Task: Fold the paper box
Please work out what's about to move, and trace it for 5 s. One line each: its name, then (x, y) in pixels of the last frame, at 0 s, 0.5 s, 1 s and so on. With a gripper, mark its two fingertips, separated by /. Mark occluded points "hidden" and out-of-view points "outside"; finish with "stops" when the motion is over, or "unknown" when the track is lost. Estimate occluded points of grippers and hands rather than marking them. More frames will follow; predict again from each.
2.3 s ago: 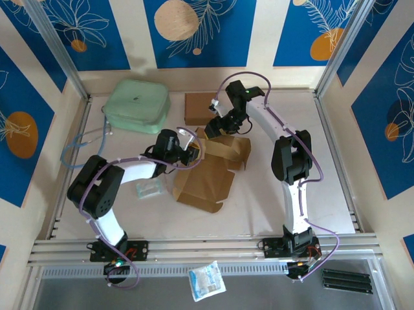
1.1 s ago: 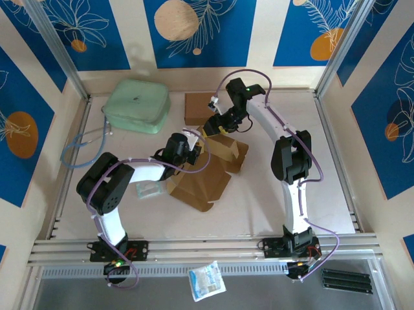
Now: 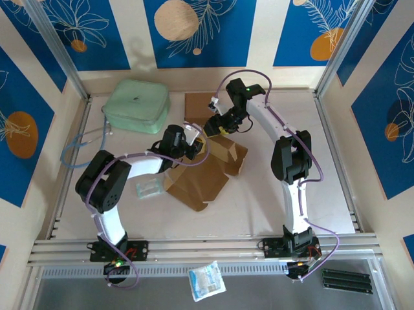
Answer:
brown cardboard box with hinged lid: (205, 167) (204, 166) (203, 163) (200, 160) (201, 160) (204, 158) (208, 165) (214, 170) stops
robot's left gripper: (197, 140)/(201, 143) (198, 140)/(199, 140) (200, 137)/(202, 138) (204, 133)/(207, 136) (206, 134)/(206, 134) (203, 131)/(204, 131) (197, 139)/(198, 139) (195, 148)/(202, 151) (187, 148)/(199, 151) (181, 120)/(196, 119) (196, 133)/(208, 131)
robot's right gripper: (206, 137)/(216, 136) (206, 137)/(216, 135) (207, 136)/(217, 134) (208, 136)/(219, 135) (210, 135)/(220, 133) (210, 133)/(221, 131) (220, 123)/(237, 125) (232, 118)/(251, 123) (231, 120)/(250, 126) (224, 138)/(243, 150) (225, 141)/(244, 152)

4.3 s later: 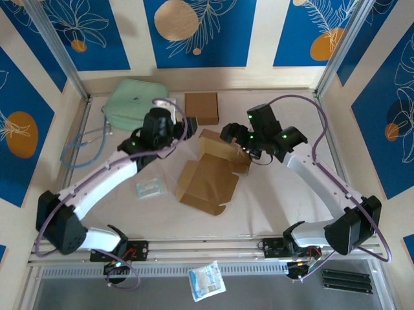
brown cardboard box with hinged lid: (215, 170) (216, 170) (217, 170) (219, 171) (220, 172) (222, 173) (223, 173) (222, 173) (222, 172) (225, 171) (225, 172)
robot's left gripper: (178, 121)/(193, 120) (192, 133)/(206, 130) (202, 136)/(211, 134) (205, 141)/(213, 139) stops
robot's right gripper: (226, 136)/(245, 147) (224, 140)/(243, 152) (226, 141)/(239, 148) (228, 142)/(243, 149) (233, 170)/(251, 176) (230, 166)/(251, 174) (233, 163)/(254, 171) (228, 163)/(245, 167) (224, 162)/(242, 166) (228, 158)/(248, 162) (231, 157)/(251, 162)

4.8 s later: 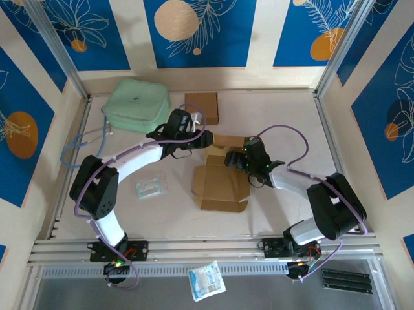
robot's left gripper: (205, 141)/(213, 140) (205, 142)/(213, 141) (204, 141)/(212, 140) (201, 141)/(213, 140) (206, 138)/(219, 140) (231, 179)/(237, 182) (239, 187)/(240, 187) (242, 186)/(242, 186) stops
robot's right gripper: (230, 159)/(250, 163) (228, 155)/(247, 160) (222, 155)/(239, 159) (227, 158)/(246, 161) (251, 155)/(271, 159) (250, 156)/(257, 157) (254, 158)/(258, 158) (252, 155)/(255, 155) (252, 152)/(267, 152) (254, 150)/(254, 150) (253, 157)/(253, 157)

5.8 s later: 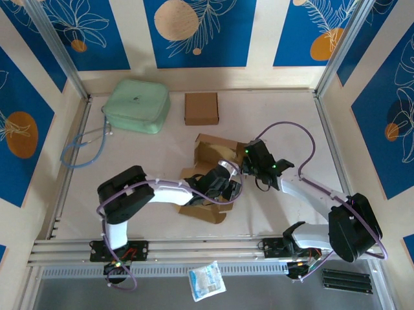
brown cardboard box with hinged lid: (213, 177) (218, 169) (219, 169) (225, 166) (225, 169) (224, 172) (222, 173) (221, 176) (228, 175) stops
robot's left gripper: (233, 182)/(238, 185) (223, 180)/(223, 180) (225, 197)/(226, 197) (232, 194)/(232, 194) (233, 190)/(233, 190) (232, 184)/(235, 186) (200, 147)/(212, 147) (204, 138)/(218, 138) (205, 144)/(216, 144) (204, 147)/(215, 147) (204, 147)/(215, 147)
robot's right gripper: (251, 163)/(251, 163) (255, 163)/(255, 163) (257, 161)/(257, 161) (253, 159)/(253, 159) (250, 170)/(250, 170) (252, 172)/(252, 172) (251, 171)/(251, 171) (249, 169)/(249, 169) (239, 162)/(242, 162) (224, 158)/(235, 156) (236, 152)/(247, 147)

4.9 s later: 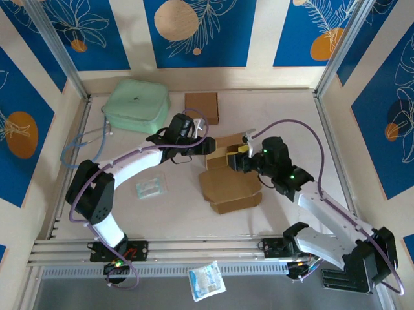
brown cardboard box with hinged lid: (230, 174) (230, 174) (229, 172) (229, 169) (227, 166) (229, 162) (233, 159) (237, 155) (239, 167) stops
robot's left gripper: (204, 147)/(215, 147) (204, 147)/(215, 147) (204, 147)/(214, 147) (201, 146)/(212, 145) (200, 146)/(211, 145) (187, 142)/(204, 143) (148, 135)/(171, 137) (151, 140)/(173, 143) (159, 140)/(181, 145) (192, 146)/(206, 162) (207, 153)/(218, 170)
robot's right gripper: (229, 154)/(240, 149) (250, 154)/(259, 154) (235, 150)/(243, 149) (236, 143)/(237, 143) (235, 142)/(236, 142) (233, 138)/(233, 138) (223, 124)/(223, 124) (212, 165)/(211, 164) (210, 166)/(209, 153) (258, 141)/(276, 143) (274, 161)/(286, 171)

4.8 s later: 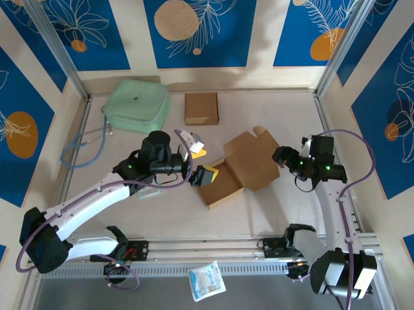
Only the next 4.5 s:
brown cardboard box with hinged lid: (239, 167) (234, 167) (226, 171) (219, 176) (211, 180) (216, 180) (219, 177) (220, 174) (214, 171) (214, 168)
robot's left gripper: (206, 153)/(217, 171) (203, 152)/(216, 169) (198, 150)/(213, 165) (177, 128)/(198, 137) (185, 129)/(202, 141) (189, 143)/(204, 153) (181, 153)/(200, 163) (191, 168)/(198, 171) (187, 156)/(189, 157) (189, 152)/(191, 153)
robot's right gripper: (276, 156)/(291, 166) (267, 167)/(274, 172) (259, 169)/(261, 170) (241, 148)/(241, 148) (231, 155)/(231, 155) (230, 151)/(230, 151) (231, 146)/(232, 146) (233, 144)/(233, 144) (226, 147)/(229, 144) (231, 142)/(242, 131)

